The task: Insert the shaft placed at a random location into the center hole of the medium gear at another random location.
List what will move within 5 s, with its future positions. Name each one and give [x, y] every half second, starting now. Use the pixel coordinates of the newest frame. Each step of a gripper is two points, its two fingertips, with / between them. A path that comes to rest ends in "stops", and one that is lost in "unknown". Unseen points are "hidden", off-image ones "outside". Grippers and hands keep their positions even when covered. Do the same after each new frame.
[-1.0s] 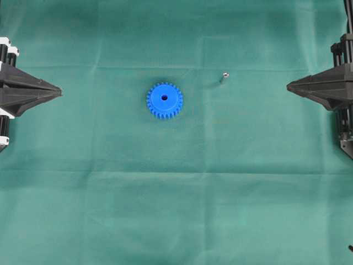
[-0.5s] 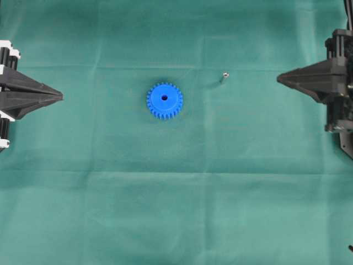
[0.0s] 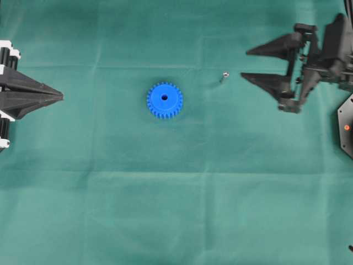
small metal shaft: [224, 78] [224, 78] [224, 78] [224, 77] [223, 76] [223, 73] [223, 71] [205, 76] [175, 86] [165, 90] [165, 93]
robot's right gripper: [236, 78]/[243, 47] [218, 81]/[227, 55] [216, 83]/[225, 58] [219, 78]/[222, 67] [219, 75]/[220, 70] [220, 68]/[222, 63] [219, 67]/[221, 62] [201, 77]/[202, 72] [167, 85]/[168, 80] [156, 90]/[157, 85] [157, 92]/[158, 87]

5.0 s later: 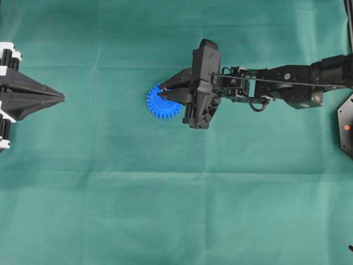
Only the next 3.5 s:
robot's right gripper: [157, 92]/[158, 88] [157, 93]/[158, 89] [158, 95]/[159, 90] [158, 96]/[159, 92] [158, 96]/[159, 92] [157, 107]/[161, 81] [153, 102]/[157, 76] [165, 100]/[169, 73]

